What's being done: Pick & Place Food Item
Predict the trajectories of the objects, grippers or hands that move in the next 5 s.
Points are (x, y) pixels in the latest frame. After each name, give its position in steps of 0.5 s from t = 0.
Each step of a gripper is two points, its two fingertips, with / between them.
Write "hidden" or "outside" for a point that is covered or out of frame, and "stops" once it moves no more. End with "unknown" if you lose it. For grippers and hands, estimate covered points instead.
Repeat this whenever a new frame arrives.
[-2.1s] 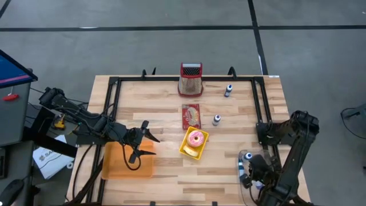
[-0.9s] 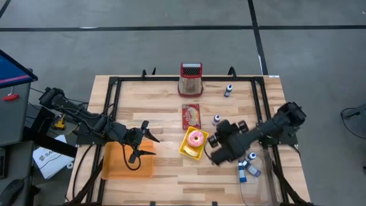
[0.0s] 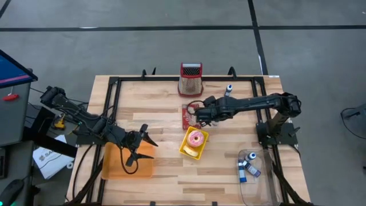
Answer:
small blue bottle with white cap: (216, 120) (216, 120) (216, 120) (216, 120) (216, 120) (212, 129) hidden hidden hidden hidden hidden
robot's right gripper: (208, 115)/(218, 110) (212, 117)/(221, 112) (215, 122)/(223, 116) (212, 120)/(220, 115) (214, 119)/(219, 117) (215, 123)/(218, 121) (217, 159)/(221, 156) (252, 179)/(256, 176) (255, 183)/(259, 181) (253, 188)/(256, 186) (250, 194)/(253, 192)

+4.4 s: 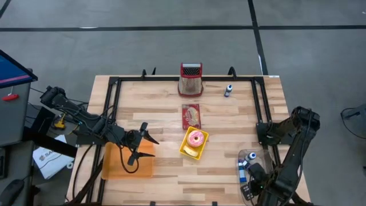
robot's right gripper: (253, 187)/(257, 185) (251, 192)/(254, 190) (248, 194)/(255, 190) (249, 186)/(258, 181) (223, 143)/(231, 137) (213, 89)/(221, 86) (221, 79)/(229, 78) (225, 84)/(233, 83) (226, 86)/(233, 84) (226, 89)/(234, 88) (226, 87)/(231, 87)

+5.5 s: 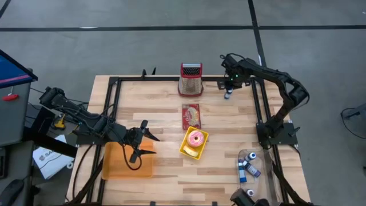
slim blue bottle with white cap: (229, 92) (227, 115) (234, 153) (248, 164) hidden hidden hidden (264, 189) stops
robot's left gripper: (160, 141)/(157, 153) (160, 142)/(157, 153) (160, 143)/(156, 154) (160, 142)/(157, 153) (160, 142)/(156, 154) (160, 142)/(156, 154) (160, 142)/(157, 153) (160, 142)/(157, 154) (160, 142)/(156, 154) (159, 140)/(157, 152) (159, 121)/(162, 129)
robot's right gripper: (227, 90)/(230, 89) (224, 108)/(227, 107) (236, 150)/(239, 148) (257, 162)/(261, 160) (261, 164)/(265, 163) (260, 165)/(264, 164) (257, 168)/(261, 167) (255, 167)/(264, 163) (231, 160)/(236, 155) (205, 138)/(209, 134) (206, 123)/(211, 120)

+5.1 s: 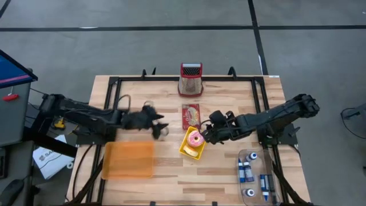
red food box: (191, 117) (191, 117) (191, 117) (191, 117) (191, 117) (187, 119) (184, 120) (184, 120) (184, 120) (186, 120) (188, 119)
robot's left gripper: (163, 117)/(167, 125) (175, 104)/(180, 107) (173, 108)/(177, 113) (171, 113)/(173, 118) (174, 116)/(175, 122) (173, 120)/(174, 125) (168, 122)/(171, 129) (175, 121)/(179, 126) (173, 119)/(177, 124) (176, 120)/(179, 124) (180, 121)/(181, 121)
robot's right gripper: (206, 124)/(211, 120) (208, 118)/(212, 113) (211, 112)/(216, 109) (208, 110)/(211, 109) (207, 109)/(208, 109) (197, 113)/(198, 113) (192, 116)/(192, 116) stops

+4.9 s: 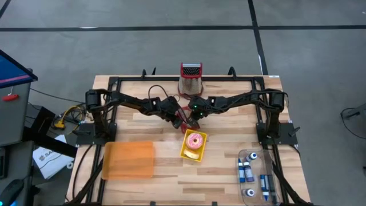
red food box: (188, 120) (186, 118) (173, 113) (156, 125) (137, 139) (127, 157) (129, 165) (134, 165) stops
robot's left gripper: (179, 121)/(181, 122) (181, 119)/(181, 119) (168, 111)/(169, 111) (151, 117)/(151, 117) (133, 132)/(133, 132) (120, 150)/(120, 150) (127, 161)/(127, 161) (132, 153)/(132, 157) (139, 141)/(135, 149) (132, 122)/(129, 132) (137, 115)/(138, 125)
robot's right gripper: (190, 116)/(190, 116) (190, 117)/(190, 117) (192, 113)/(192, 112) (195, 108)/(195, 108) (195, 110)/(196, 110) (196, 113)/(196, 113) (195, 116)/(195, 116) (195, 118)/(195, 118) (198, 118)/(199, 118) (229, 119)/(229, 119) (229, 123)/(229, 123)

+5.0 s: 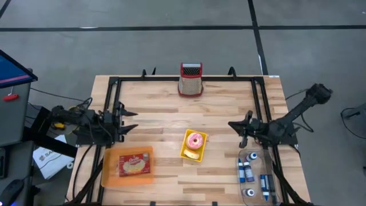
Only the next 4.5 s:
robot's left gripper: (137, 115)/(138, 125) (142, 112)/(142, 121) (143, 117)/(143, 122) (143, 118)/(142, 123) (145, 113)/(146, 117) (148, 116)/(148, 120) stops
robot's right gripper: (229, 123)/(229, 123) (221, 118)/(221, 118) (230, 120)/(230, 119) stops

